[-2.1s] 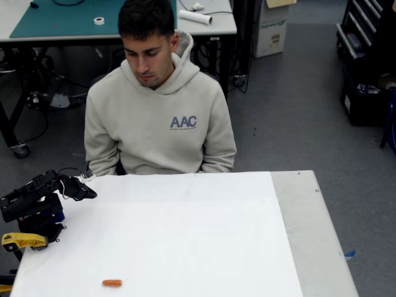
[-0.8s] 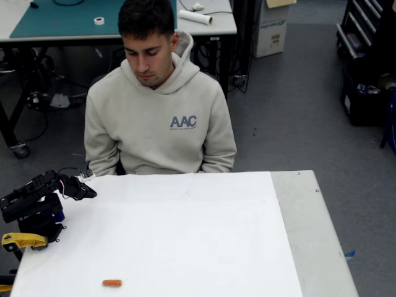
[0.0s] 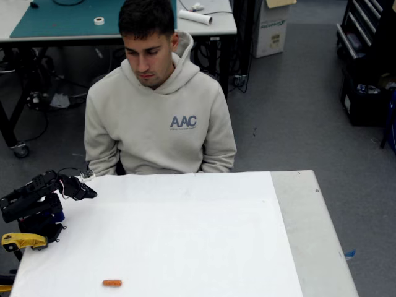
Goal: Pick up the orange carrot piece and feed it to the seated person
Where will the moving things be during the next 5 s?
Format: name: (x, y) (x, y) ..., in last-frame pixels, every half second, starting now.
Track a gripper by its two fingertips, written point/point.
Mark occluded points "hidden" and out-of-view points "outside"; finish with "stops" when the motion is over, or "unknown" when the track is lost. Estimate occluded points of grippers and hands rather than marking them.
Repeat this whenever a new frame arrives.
gripper: (97, 195)/(97, 195) (97, 196)/(97, 196) (102, 190)/(102, 190) (110, 208)/(110, 208) (117, 232)/(117, 232) (110, 259)/(110, 259) (107, 277)/(107, 277) (107, 278)/(107, 278) (109, 278)/(104, 288) (113, 274)/(109, 283) (112, 278)/(108, 288)

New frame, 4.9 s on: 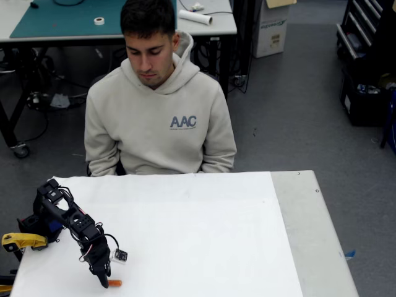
orange carrot piece: (112, 283) (112, 285) (112, 283) (112, 283) (126, 247) (150, 186) (159, 130) (156, 114) (150, 105) (148, 101) (146, 97)
gripper: (111, 276)/(108, 286) (114, 282)/(112, 289) (111, 282)/(109, 288) (111, 283)/(109, 286) (133, 266)/(132, 269) (167, 197)/(167, 198) (161, 132)/(163, 131) (159, 115)/(159, 113) (154, 105)/(154, 103) (150, 93)/(149, 91) (148, 92)/(148, 90)

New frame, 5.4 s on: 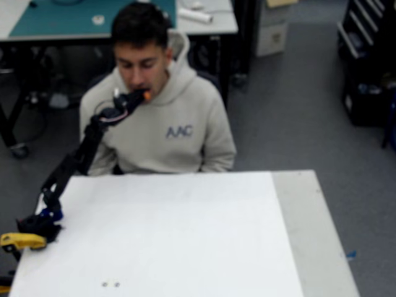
orange carrot piece: (145, 93) (146, 92) (148, 90) (148, 89) (148, 88) (148, 87) (149, 87) (149, 87) (149, 87) (147, 86) (146, 86)
gripper: (148, 92)/(147, 90) (150, 93)/(150, 90) (158, 102)/(157, 96) (156, 100)/(156, 100) (155, 100)/(155, 99) (141, 91)/(141, 91) (125, 110)/(125, 110) (102, 131)/(102, 131) (92, 142)/(92, 142) (96, 163)/(96, 163) (93, 176)/(93, 176)

